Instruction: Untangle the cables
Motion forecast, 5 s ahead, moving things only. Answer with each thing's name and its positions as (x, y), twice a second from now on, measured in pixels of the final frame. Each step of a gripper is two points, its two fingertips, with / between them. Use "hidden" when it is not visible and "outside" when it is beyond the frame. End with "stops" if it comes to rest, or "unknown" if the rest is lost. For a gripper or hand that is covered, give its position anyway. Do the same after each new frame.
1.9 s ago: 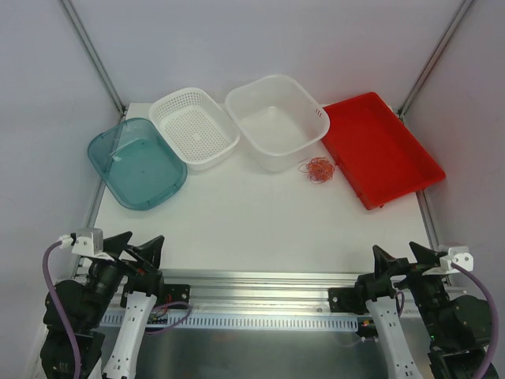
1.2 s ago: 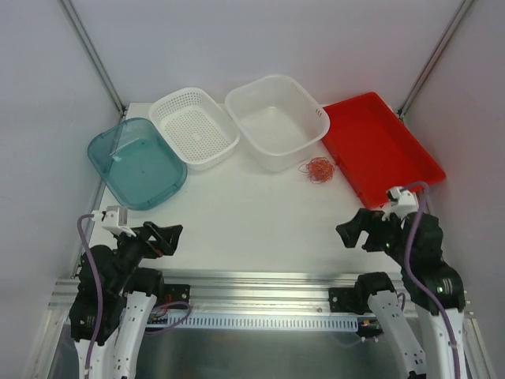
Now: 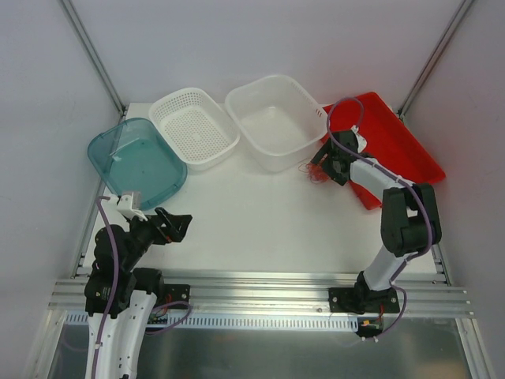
orange cable: (318, 171) (311, 171) (258, 215) (256, 222) (256, 227) (256, 226) (257, 223) (254, 217) (233, 214) (223, 213) (237, 224)
pink cable: (320, 171) (313, 171) (259, 217) (257, 223) (256, 227) (256, 227) (256, 224) (251, 220) (229, 215) (218, 213) (234, 223)
dark purple cable: (318, 171) (312, 171) (257, 215) (255, 222) (255, 226) (255, 225) (255, 223) (250, 218) (228, 213) (218, 212) (233, 222)
robot's left gripper: (167, 214)/(190, 214) (168, 214)/(191, 214) (182, 216)/(202, 217) (203, 226)/(219, 224) (225, 228)/(246, 228) (239, 222)/(255, 223) (248, 221)/(249, 221) (242, 213)/(242, 213) (226, 196)/(227, 196) (204, 211)/(206, 211) (223, 221)/(226, 221)
robot's right gripper: (316, 164)/(333, 177) (317, 177)/(317, 177) (268, 213)/(268, 213) (268, 218)/(284, 212) (270, 228)/(283, 225) (267, 227)/(276, 225) (273, 228)/(273, 228) (308, 208)/(308, 208) (355, 194)/(355, 194) (350, 200)/(355, 198) (273, 219)/(287, 212)

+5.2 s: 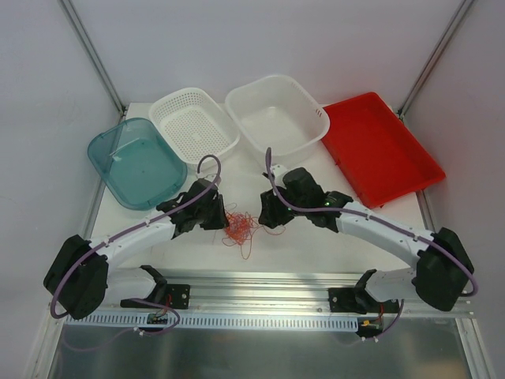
orange cable: (242, 229) (242, 231) (242, 231) (265, 211) (273, 214) (273, 224) (275, 224) (275, 224) (274, 223) (269, 220) (268, 219)
pink cable: (240, 227) (240, 229) (240, 230) (268, 212) (277, 214) (276, 222) (279, 223) (279, 223) (276, 222) (272, 219) (271, 218)
dark purple cable: (239, 227) (239, 228) (239, 229) (265, 211) (274, 212) (274, 220) (276, 220) (276, 220) (274, 218) (269, 215) (268, 214)
robot's left gripper: (226, 223)/(228, 223) (228, 224)/(230, 224) (226, 225)/(229, 225) (215, 226)/(216, 226) (214, 223)/(222, 222) (236, 221)/(253, 229) (271, 204)/(283, 220) (286, 212)/(290, 218) (285, 205)/(285, 206) (276, 199)/(276, 199) (273, 198)/(274, 198)
robot's right gripper: (259, 220)/(268, 215) (243, 219)/(250, 214) (246, 220)/(246, 220) (278, 197)/(278, 197) (284, 208)/(284, 208) (274, 217)/(288, 211) (307, 207)/(332, 208) (314, 218)/(337, 222) (296, 221)/(316, 224) (283, 216)/(299, 219) (274, 213)/(290, 215)

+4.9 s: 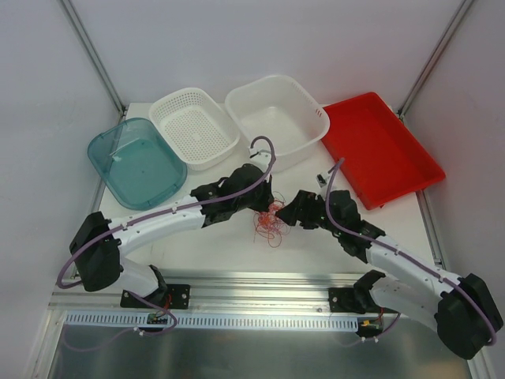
orange cable: (268, 220) (268, 214) (280, 208) (297, 215) (291, 222) (286, 226) (285, 227) (313, 207) (315, 203) (313, 214) (306, 227)
pink cable: (271, 218) (271, 216) (296, 212) (318, 213) (308, 220) (298, 224) (294, 225) (320, 209) (323, 205) (322, 214) (318, 229)
dark purple cable: (268, 214) (266, 211) (240, 197) (223, 198) (220, 204) (220, 209) (218, 209) (223, 191) (215, 187) (219, 205) (232, 230)
robot's left gripper: (273, 199)/(274, 199) (263, 196)/(264, 196) (203, 178)/(203, 178) (160, 171)/(160, 171) (183, 177)/(184, 177) (198, 194)/(199, 194) (186, 185)/(187, 185) (141, 176)/(142, 176) (125, 172)/(126, 171) (147, 176)/(148, 176) (190, 205)/(202, 205)
robot's right gripper: (276, 213)/(292, 214) (279, 216)/(282, 217) (314, 214)/(314, 214) (348, 212)/(348, 212) (329, 215)/(341, 218) (280, 217)/(300, 213) (275, 228)/(283, 226) (326, 204)/(326, 205) (336, 200)/(336, 200) (333, 204)/(333, 204) (305, 221)/(315, 222)

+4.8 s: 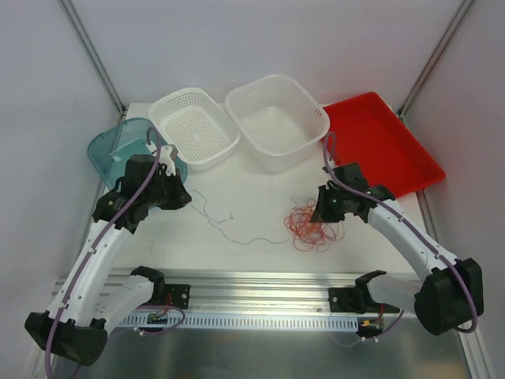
orange cable: (308, 226) (303, 229) (303, 229) (305, 230) (304, 229) (307, 222) (314, 218) (320, 219) stops
pink cable: (318, 227) (317, 231) (317, 231) (318, 231) (317, 231) (318, 225) (325, 222) (333, 224) stops
dark purple cable: (230, 227) (235, 233) (235, 233) (235, 231) (236, 229) (226, 219) (207, 208) (191, 194) (181, 139) (163, 127) (147, 152)
robot's left gripper: (190, 197)/(191, 197) (199, 206)/(219, 208) (260, 229)/(274, 242) (281, 240)/(286, 246) (284, 238)/(285, 239) (255, 204)/(255, 205) (197, 180)/(197, 180) (196, 168)/(196, 168) (190, 103)/(190, 103) (163, 97)/(164, 97) (148, 148)/(148, 147)
robot's right gripper: (312, 220)/(313, 220) (301, 214)/(318, 214) (307, 211)/(327, 210) (308, 213)/(329, 213) (298, 224)/(315, 223) (310, 225)/(310, 225) (330, 222)/(330, 222) (320, 217)/(334, 222) (315, 211)/(337, 214) stops

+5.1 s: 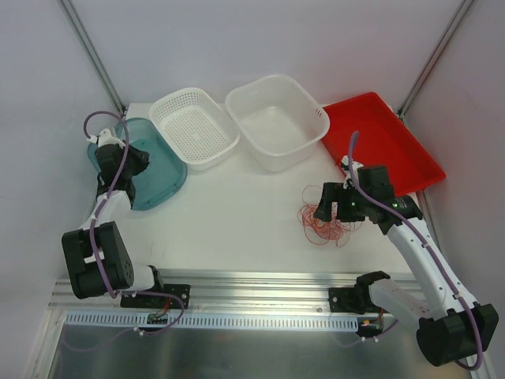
orange cable: (320, 220) (320, 220) (320, 220) (320, 220) (320, 220) (293, 221) (266, 219) (262, 216) (262, 217) (258, 216) (240, 214)
pink cable: (334, 225) (334, 225) (334, 225) (334, 225) (334, 225) (307, 225) (282, 223) (279, 221) (278, 222) (279, 218) (292, 200)
robot's left gripper: (146, 153)/(147, 152) (146, 166)/(147, 166) (146, 168)/(150, 161) (133, 167)/(147, 148) (143, 171)/(163, 154) (202, 200)/(223, 201) (215, 216)/(237, 217) (232, 206)/(254, 208) (247, 210)/(260, 212) (246, 214)/(246, 214) (212, 214)/(213, 214)
robot's right gripper: (315, 215)/(337, 215) (315, 216)/(337, 215) (315, 217)/(337, 216) (316, 218)/(338, 217) (318, 216)/(341, 218) (282, 228)/(303, 226) (272, 216)/(293, 212) (279, 215)/(297, 217) (279, 214)/(290, 219) (295, 214)/(295, 214) (348, 166)/(348, 166)

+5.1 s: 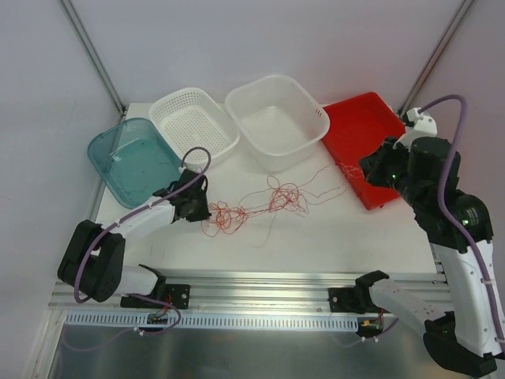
orange cable: (234, 213) (229, 213) (234, 228) (234, 233) (234, 233) (234, 233) (234, 233) (234, 233) (245, 227) (268, 221) (272, 222)
pink cable: (297, 194) (312, 192) (283, 231) (282, 232) (282, 232) (282, 232) (282, 232) (283, 230) (301, 208) (299, 199) (304, 216)
robot's left gripper: (207, 216)/(208, 216) (199, 216)/(200, 216) (205, 216)/(222, 214) (240, 210)/(264, 215) (287, 201)/(304, 219) (301, 212)/(306, 221) (301, 218)/(302, 218) (282, 213)/(282, 214) (206, 197)/(207, 197) (203, 204)/(205, 204) (240, 205)/(261, 214)
robot's right gripper: (362, 160)/(362, 160) (369, 158)/(369, 158) (314, 215)/(326, 217) (315, 215)/(330, 216) (330, 216)/(346, 222) (325, 216)/(337, 227) (326, 217)/(331, 221) (333, 218)/(333, 218) (373, 178)/(373, 178) (360, 146)/(360, 146) (318, 176)/(318, 176)

